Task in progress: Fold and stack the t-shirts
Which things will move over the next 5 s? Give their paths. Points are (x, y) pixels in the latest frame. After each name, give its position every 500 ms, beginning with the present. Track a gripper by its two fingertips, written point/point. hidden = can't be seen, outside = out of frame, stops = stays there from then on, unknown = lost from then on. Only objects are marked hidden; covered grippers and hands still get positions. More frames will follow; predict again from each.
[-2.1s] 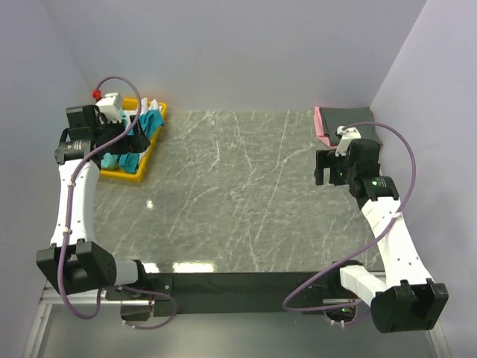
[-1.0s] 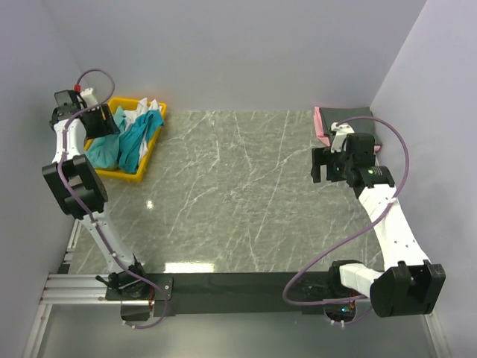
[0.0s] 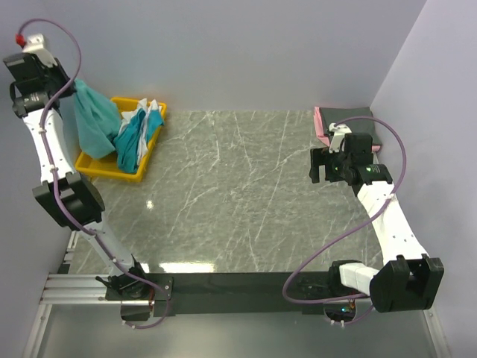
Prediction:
turquoise t-shirt: (97, 122) (106, 102) (209, 91) (261, 194) (262, 205) (262, 205) (260, 198) (262, 176) (269, 169) stops
robot's left gripper: (73, 82)/(73, 82) (69, 28)/(69, 28) (187, 20)/(187, 20) (192, 148)/(204, 149) (198, 175)/(212, 184) (191, 187)/(207, 196) (193, 190)/(193, 191) (190, 144)/(190, 144) (193, 146)/(203, 151) (225, 173)/(232, 183) (203, 178)/(203, 178)
robot's right gripper: (310, 173)/(335, 169) (310, 173)/(334, 169) (317, 171)/(342, 169) (322, 173)/(345, 173) (317, 189)/(335, 191) (313, 183)/(327, 185) (322, 179)/(322, 179) (339, 164)/(339, 164) (350, 155)/(350, 155) (349, 157)/(349, 157) (351, 160)/(351, 160)

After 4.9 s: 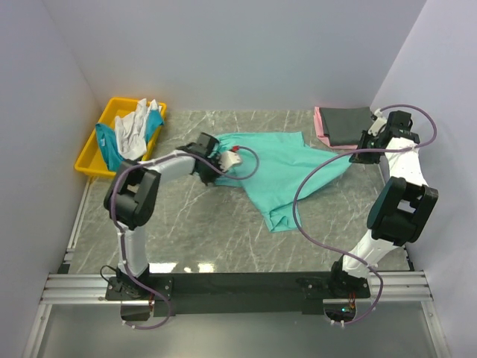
turquoise t-shirt: (276, 169) (255, 166) (256, 166) (256, 167) (255, 169) (253, 171) (251, 172) (250, 171) (250, 171) (252, 173) (257, 182)
robot's left gripper: (213, 180)/(213, 180) (176, 150)/(178, 155) (213, 171)/(215, 185) (251, 197)/(250, 212) (237, 221)/(237, 221) (246, 172)/(243, 181) (238, 174)/(240, 193) (262, 188)/(263, 207) (266, 199)/(266, 207) (238, 203)/(238, 203) (202, 234)/(202, 234)
robot's right gripper: (351, 160)/(351, 160) (347, 169)/(347, 169) (343, 167)/(343, 167) (342, 168)/(342, 168) (343, 171)/(343, 171) (340, 174)/(340, 174) (340, 177)/(340, 177) (340, 174)/(340, 174) (340, 174)/(340, 174) (344, 177)/(344, 177) (355, 196)/(355, 196)

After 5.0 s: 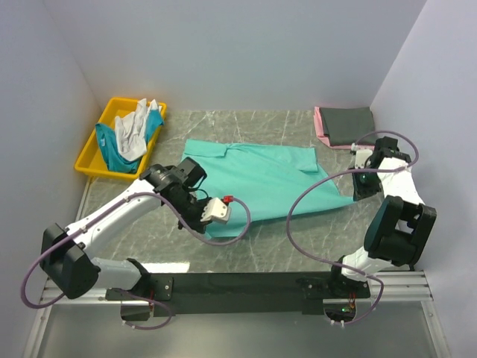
turquoise t-shirt: (257, 183) (268, 192) (268, 193) (267, 195) (267, 196) (265, 196) (257, 200) (249, 204) (244, 206) stops
robot's left gripper: (204, 233)/(204, 233) (233, 218)/(230, 229) (200, 202)/(203, 207) (209, 206)/(212, 210) (199, 210)/(204, 218) (194, 208)/(198, 215) (185, 216)/(186, 218) (172, 179)/(179, 188) (174, 150)/(185, 155) (170, 150)/(181, 154) (174, 157)/(180, 158)
robot's right gripper: (355, 199)/(355, 199) (353, 196)/(365, 194) (338, 182)/(340, 181) (332, 186)/(333, 185) (327, 189)/(328, 189) (326, 193)/(326, 193) (322, 195)/(322, 195) (314, 189)/(318, 188) (313, 150)/(319, 149) (304, 159)/(309, 158) (304, 159)/(304, 159)

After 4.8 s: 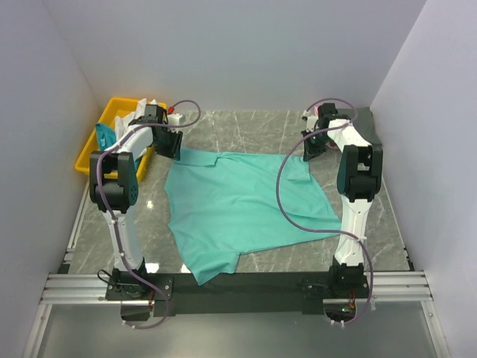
turquoise t-shirt: (244, 206) (244, 206) (244, 206) (244, 206) (244, 206) (244, 206) (243, 195) (248, 190) (248, 190) (248, 190) (241, 191)
robot's left gripper: (174, 157)/(180, 159) (173, 159)/(180, 161) (176, 161)/(178, 162) (175, 157)/(180, 158) (174, 158)/(180, 159) (178, 159)/(178, 159) (181, 119)/(181, 119) (188, 121)/(193, 121) (177, 119)/(187, 121) (184, 203)/(190, 208) (172, 196)/(179, 202)
robot's right gripper: (304, 159)/(304, 159) (304, 159)/(304, 159) (304, 159)/(304, 159) (304, 157)/(304, 157) (304, 157)/(304, 157) (304, 157)/(304, 157) (311, 138)/(311, 138) (312, 138)/(317, 137) (314, 140)/(323, 137) (314, 194)/(317, 193) (305, 210)/(309, 208)

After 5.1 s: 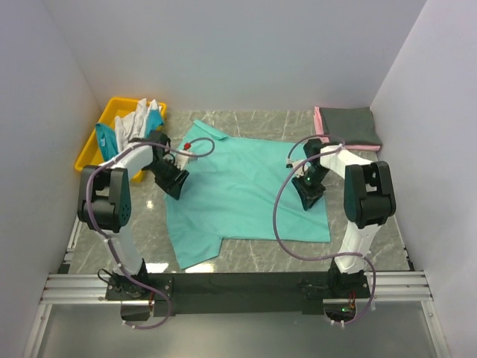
robot's left gripper: (173, 193)/(179, 199) (175, 123)/(187, 128) (176, 125)/(190, 129) (176, 128)/(190, 131) (179, 137)/(192, 140) (182, 153)/(193, 158) (214, 198)/(215, 214) (215, 211)/(215, 228) (258, 218)/(255, 235) (311, 226)/(308, 240) (314, 236)/(311, 247)
robot's right gripper: (304, 209)/(308, 207) (309, 129)/(314, 128) (306, 145)/(314, 145) (309, 145)/(316, 145) (313, 140)/(317, 139) (314, 142)/(318, 142) (312, 146)/(312, 146) (313, 145)/(313, 145) (313, 143)/(313, 143) (311, 145)/(312, 145) (309, 146)/(315, 146)

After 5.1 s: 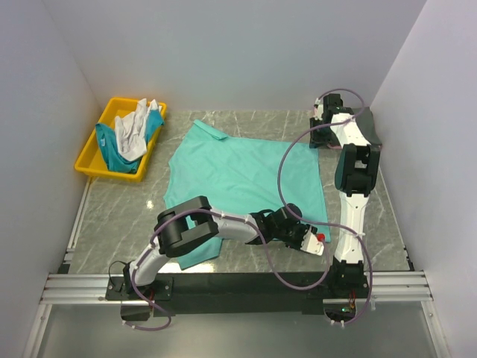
robot's left gripper: (313, 237)/(311, 246) (310, 244)/(310, 244) (304, 240)/(300, 254) (259, 201)/(258, 217) (191, 127)/(200, 134) (181, 117)/(193, 121) (182, 126)/(194, 129) (186, 129)/(195, 131) (192, 130)/(195, 131) (191, 129)/(191, 129) (184, 119)/(184, 119)
robot's right gripper: (310, 146)/(315, 146) (313, 145)/(314, 145) (311, 146)/(312, 146) (309, 139)/(317, 139) (310, 140)/(317, 140) (313, 144)/(314, 144) (313, 144)/(313, 144) (313, 144)/(313, 144) (312, 144)/(312, 144) (312, 140)/(312, 140) (311, 135)/(311, 135)

